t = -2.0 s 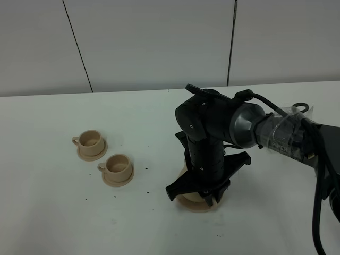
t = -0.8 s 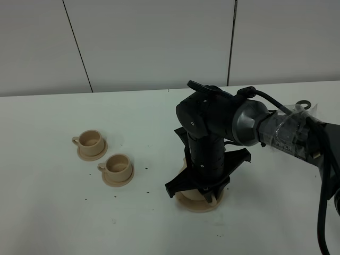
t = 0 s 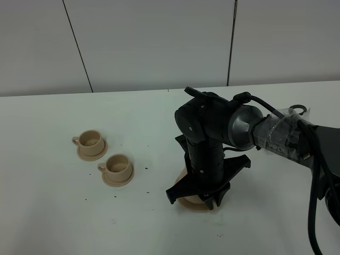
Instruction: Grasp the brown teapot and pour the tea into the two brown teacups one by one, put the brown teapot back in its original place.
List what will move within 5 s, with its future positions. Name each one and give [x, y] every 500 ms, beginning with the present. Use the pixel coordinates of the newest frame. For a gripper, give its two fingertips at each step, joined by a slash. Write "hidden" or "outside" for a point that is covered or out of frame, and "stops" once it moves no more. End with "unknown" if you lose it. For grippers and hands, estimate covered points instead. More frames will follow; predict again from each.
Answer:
brown teapot: [199, 184] [199, 185] [199, 185] [199, 183] [199, 184] [201, 183] [201, 182] [201, 182] [201, 182] [200, 180] [200, 177]
black robot gripper: [211, 209]/[219, 206] [207, 212]/[219, 206] [205, 212]/[219, 205] [205, 208]/[219, 202] [208, 210]/[221, 203] [212, 208]/[225, 201] [215, 206]/[226, 199] [218, 204]/[225, 200] [218, 204]/[225, 199] [216, 201]/[223, 196] [215, 195]/[222, 191]

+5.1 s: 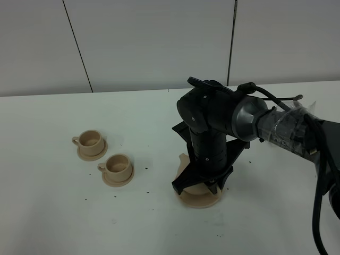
black robot gripper: [215, 194]/[222, 190] [214, 194]/[221, 190] [215, 197]/[222, 192] [216, 199]/[223, 195] [216, 200]/[224, 194] [214, 201]/[226, 192] [215, 201]/[225, 191] [217, 200]/[224, 192] [218, 199]/[223, 193] [216, 196]/[222, 191] [215, 192]/[221, 187]

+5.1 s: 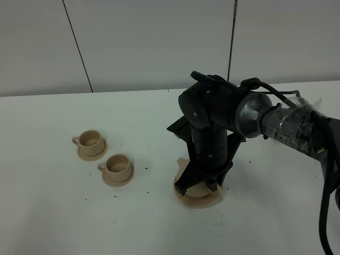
brown teapot: [199, 179] [199, 179] [198, 175] [190, 167] [177, 155] [170, 151] [162, 142] [148, 130] [136, 129] [125, 127] [118, 122]
black robot gripper: [214, 191]/[220, 186] [214, 191]/[220, 185] [213, 187]/[219, 182] [205, 180]/[212, 174] [193, 171]/[200, 165] [188, 166]/[195, 162] [182, 159]/[189, 155] [167, 144]/[174, 140] [154, 139]/[161, 136] [144, 134]/[149, 131] [136, 129]/[142, 126]

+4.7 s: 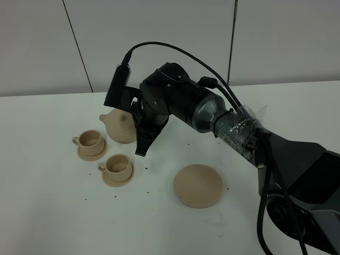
brown teapot: [123, 125] [115, 120] [110, 118] [113, 125] [112, 124] [109, 124] [108, 121] [106, 120] [104, 119] [102, 118] [103, 116]
black robot gripper: [142, 132]/[148, 129] [133, 127]/[139, 124] [128, 124]/[134, 121] [130, 128]/[136, 124] [129, 124]/[135, 121] [125, 121]/[131, 118] [124, 118]/[129, 114] [122, 115]/[128, 112] [118, 114]/[124, 110] [116, 112]/[121, 109] [116, 110]/[121, 106]

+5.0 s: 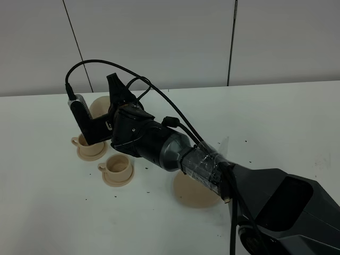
black robot gripper: [116, 110]/[121, 106] [114, 109]/[120, 106] [109, 107]/[114, 103] stops

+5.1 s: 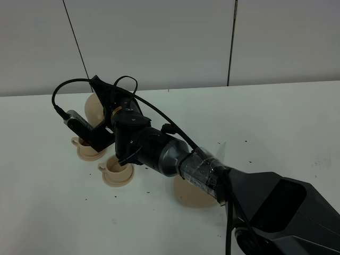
brown teapot: [100, 113] [100, 113] [100, 113] [100, 113] [100, 113] [100, 113] [101, 113] [102, 113] [103, 113] [106, 113] [108, 112]
black robot gripper: [109, 106]/[114, 101] [109, 106]/[114, 101] [109, 106]/[114, 101] [109, 106]/[114, 101] [109, 106]/[114, 101] [110, 106]/[114, 101] [111, 106]/[115, 101] [112, 106]/[116, 101] [113, 106]/[118, 101] [117, 106]/[122, 101] [121, 106]/[126, 102]

